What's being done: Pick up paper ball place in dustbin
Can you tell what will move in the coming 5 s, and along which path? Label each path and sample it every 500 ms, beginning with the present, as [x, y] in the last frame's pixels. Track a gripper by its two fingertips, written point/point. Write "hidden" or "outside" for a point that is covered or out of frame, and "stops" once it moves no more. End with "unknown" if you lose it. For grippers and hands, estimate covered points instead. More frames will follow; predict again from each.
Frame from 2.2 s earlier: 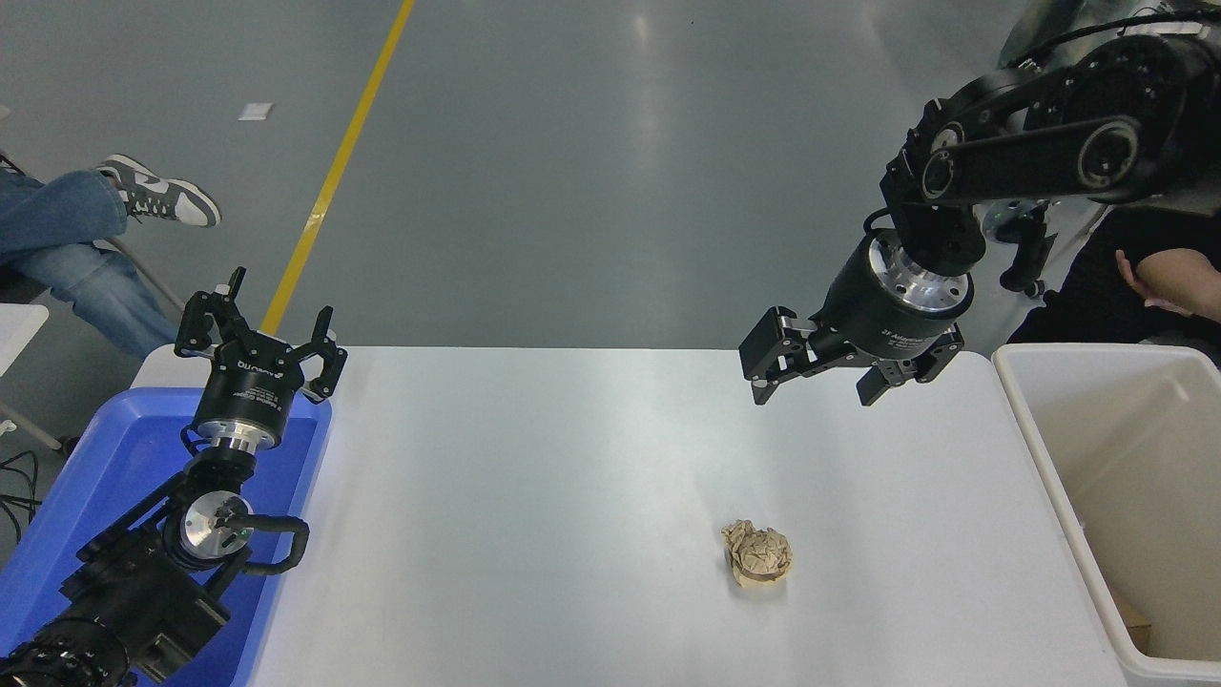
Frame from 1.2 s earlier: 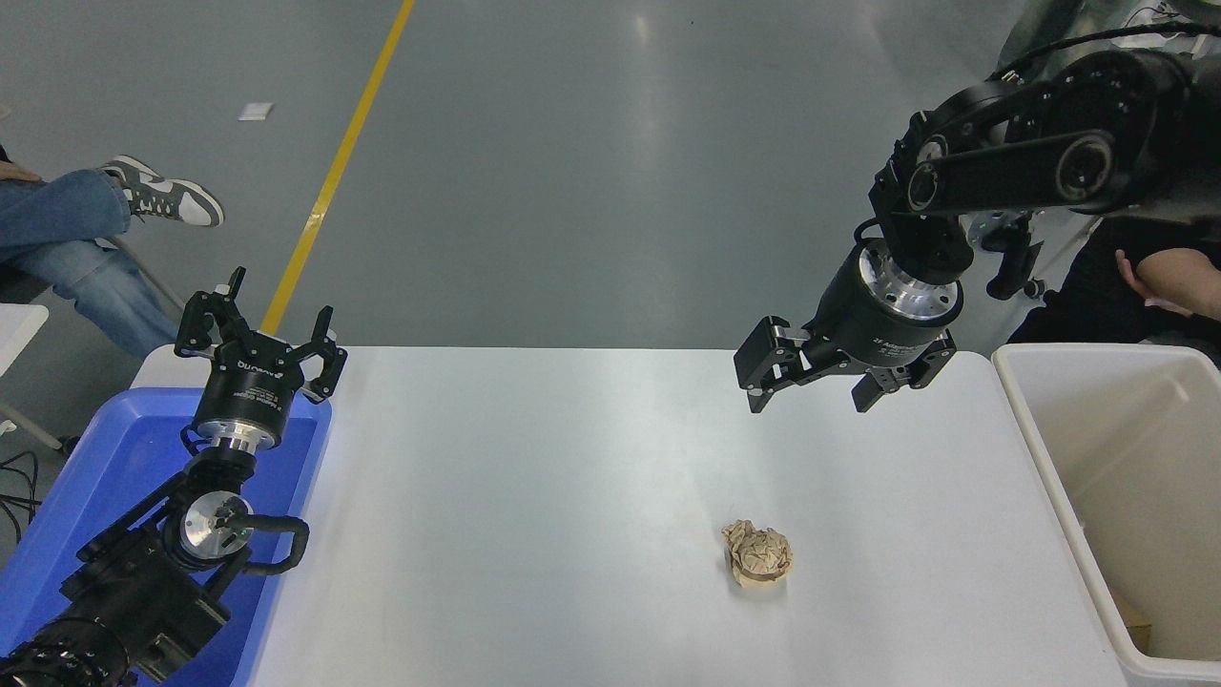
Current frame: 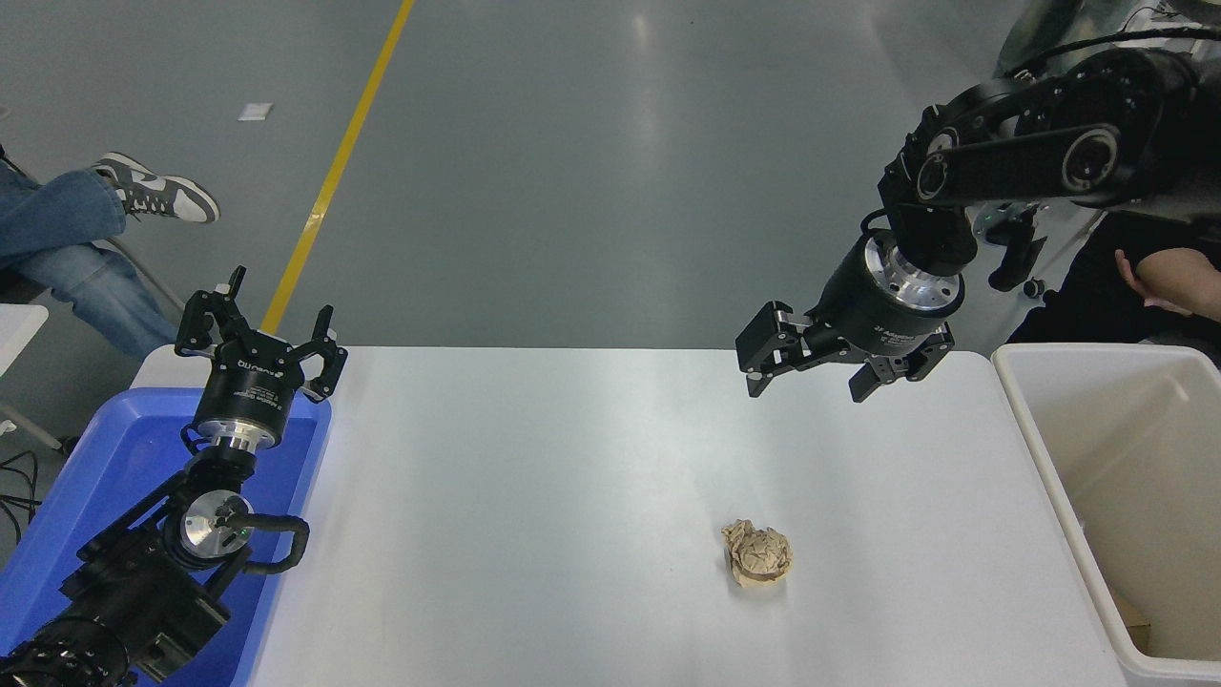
crumpled brown paper ball: [757, 553] [757, 553] [757, 553] [757, 553] [757, 553] [757, 553] [758, 553] [769, 547] [799, 467] [831, 370] [852, 311]
robot's right gripper: [763, 388]/[858, 394] [751, 364]/[846, 372] [745, 430]/[831, 437] [733, 483]/[812, 495] [721, 512]/[796, 528] [728, 529]/[802, 546] [746, 540]/[796, 554] [780, 535]/[780, 535] [802, 464]/[802, 464] [841, 350]/[841, 350] [857, 282]/[857, 282]

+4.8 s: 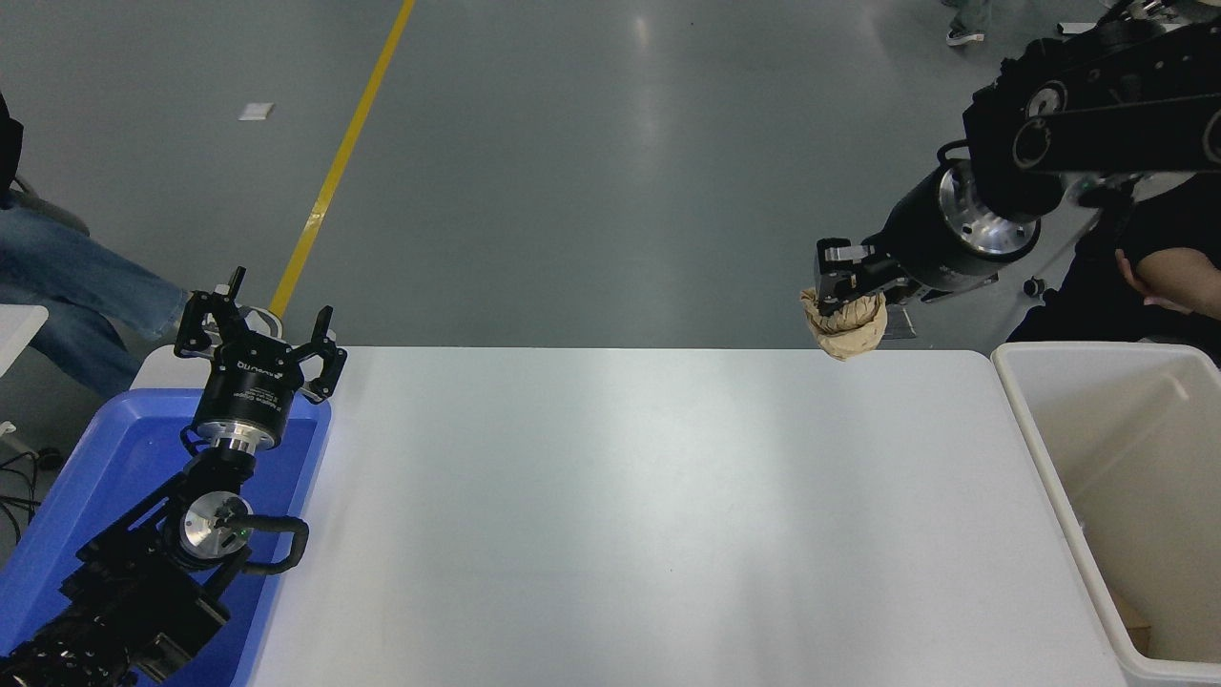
crumpled brown paper ball: [845, 321] [862, 298] [935, 282] [1023, 287] [1094, 340] [1145, 404] [1178, 466] [1186, 508] [1116, 567] hidden hidden
robot's right gripper: [853, 302]/[853, 302] [866, 276]/[866, 276] [939, 262]/[939, 262] [1064, 247]/[1064, 247] [1138, 306]/[1138, 306] [1167, 406]/[1167, 406] [1213, 476]/[1213, 476] [1208, 495]/outside [1191, 467]/outside [1141, 301]/[1206, 359] [989, 194]/[1062, 236]

